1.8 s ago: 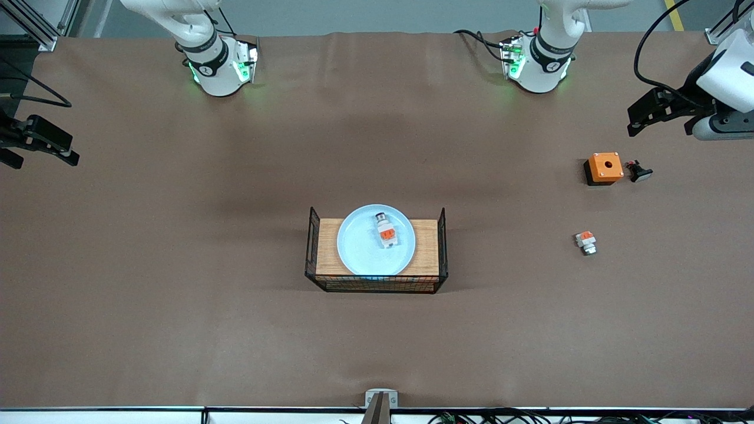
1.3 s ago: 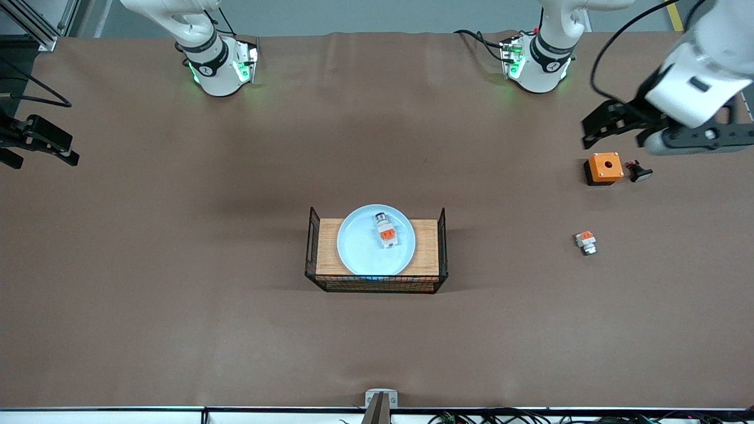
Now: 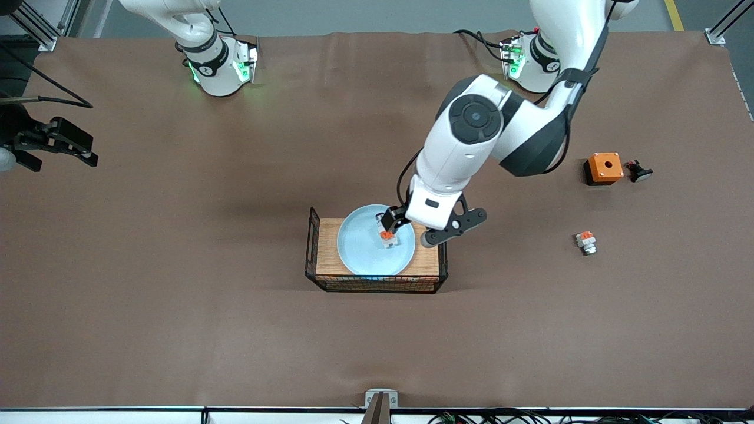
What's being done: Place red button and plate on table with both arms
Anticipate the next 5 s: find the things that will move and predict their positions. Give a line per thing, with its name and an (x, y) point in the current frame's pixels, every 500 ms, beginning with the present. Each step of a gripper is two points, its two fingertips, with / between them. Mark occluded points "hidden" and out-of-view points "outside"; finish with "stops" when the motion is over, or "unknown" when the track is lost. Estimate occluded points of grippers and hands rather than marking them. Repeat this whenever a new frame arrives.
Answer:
red button with white body: (386, 231) (386, 231) hidden hidden (395, 224) (486, 208) (593, 209) (609, 218) (602, 230) (612, 238) (620, 240)
robot's left gripper: (393, 229)/(427, 214) (382, 240)/(413, 227) (372, 238)/(397, 227) (379, 239)/(393, 232) (389, 229)/(404, 221) (477, 215)/(495, 207) (578, 211)/(596, 206) (599, 221)/(615, 218) (592, 233)/(607, 231) (605, 240)/(619, 238) (613, 242)/(626, 240)
robot's right gripper: (42, 167)/(94, 162) (79, 155)/(128, 153) (139, 136)/(186, 140) (219, 113)/(262, 128) (247, 123)/(288, 140) (287, 131)/(320, 153) (343, 145)/(365, 173) (363, 167)/(379, 195) (360, 186)/(372, 214) (359, 195)/(368, 217) (361, 199)/(368, 215)

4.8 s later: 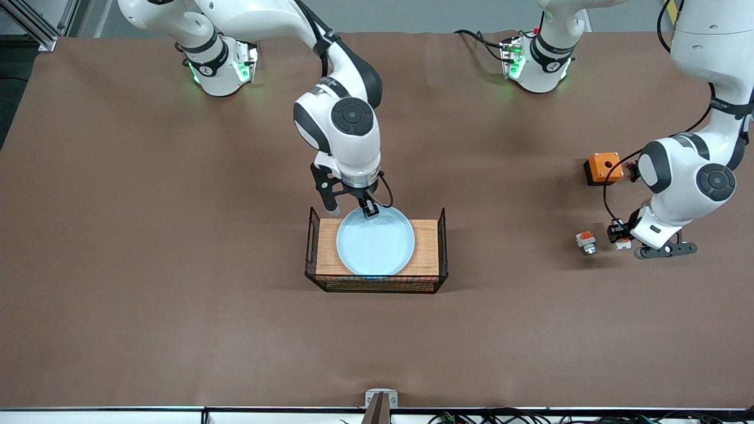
light blue plate: (376, 241) (374, 240) (381, 238) (383, 237) (379, 212) (323, 192) (253, 183) (177, 214) (166, 238) (179, 246) (182, 249)
robot's left gripper: (613, 240)/(627, 239) (612, 242)/(626, 241) (613, 246)/(641, 243) (631, 226)/(669, 224) (650, 198)/(693, 194) (686, 166)/(737, 160) (705, 155)/outside (689, 150)/(743, 144) (666, 145)/(719, 141) (634, 148)/(685, 147) (629, 148)/(679, 147)
robot's right gripper: (361, 198)/(368, 216) (363, 202)/(368, 213) (367, 207)/(368, 209) (369, 207)/(369, 207) (365, 180)/(365, 181) (314, 141)/(315, 142) (206, 160)/(207, 160) (133, 207)/(134, 207) (128, 236)/(128, 236) (144, 241)/(145, 241) (150, 245)/(151, 245)

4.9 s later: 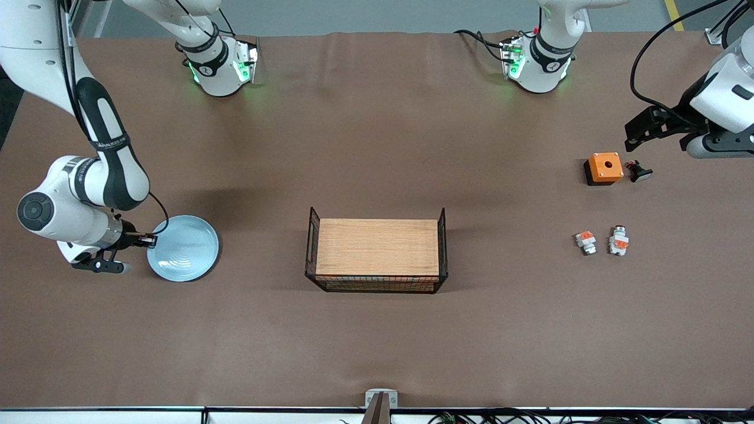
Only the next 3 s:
robot's right gripper: (150, 244)/(151, 245) (147, 246)/(152, 246) (130, 249)/(158, 251) (118, 238)/(151, 240) (101, 195)/(138, 199) (57, 151)/(102, 155) (38, 145)/(84, 149)

